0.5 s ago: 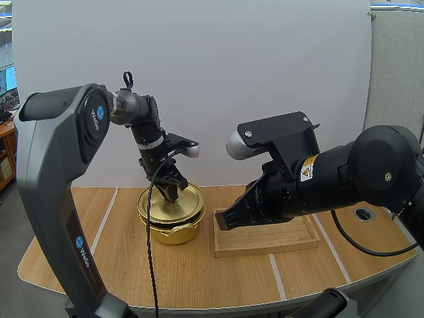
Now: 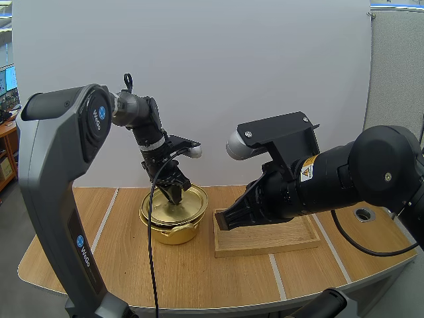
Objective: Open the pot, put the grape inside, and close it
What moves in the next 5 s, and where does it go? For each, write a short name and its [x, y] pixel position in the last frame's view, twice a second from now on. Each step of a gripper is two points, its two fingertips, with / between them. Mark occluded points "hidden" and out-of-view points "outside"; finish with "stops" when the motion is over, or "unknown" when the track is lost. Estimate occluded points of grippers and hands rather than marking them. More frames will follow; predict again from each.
robot's left gripper: [173, 198]/[179, 202] [171, 200]/[177, 204] [171, 203]/[177, 207] [170, 203]/[178, 208] [167, 186]/[184, 197] [162, 155]/[181, 168] [150, 148]/[173, 164] [139, 144]/[165, 161] [137, 132]/[139, 133] [134, 151]/[134, 151] [135, 181]/[135, 181]
robot's right gripper: [241, 205]/[241, 205] [241, 205]/[241, 205] [241, 205]/[241, 205] [241, 205]/[241, 205] [241, 205]/[241, 205] [241, 205]/[241, 205] [241, 205]/[241, 205] [241, 205]/[241, 205] [245, 205]/[245, 205] [258, 205]/[258, 205] [266, 173]/[266, 173]

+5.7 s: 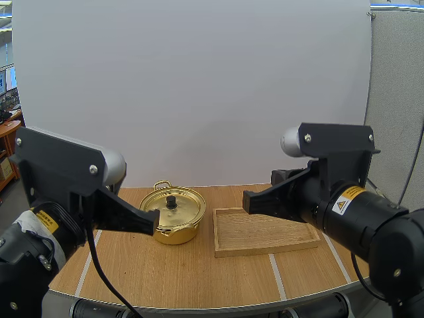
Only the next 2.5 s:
robot's left gripper: [124, 172]/[124, 172] [121, 179]/[121, 179] [125, 202]/[125, 202] [128, 216]/[128, 216] [133, 232]/[133, 232] [131, 233]/[131, 233]
robot's right gripper: [274, 178]/[274, 178] [282, 178]/[282, 178] [280, 204]/[280, 204] [278, 231]/[278, 231] [279, 238]/[279, 238] [279, 240]/[279, 240]

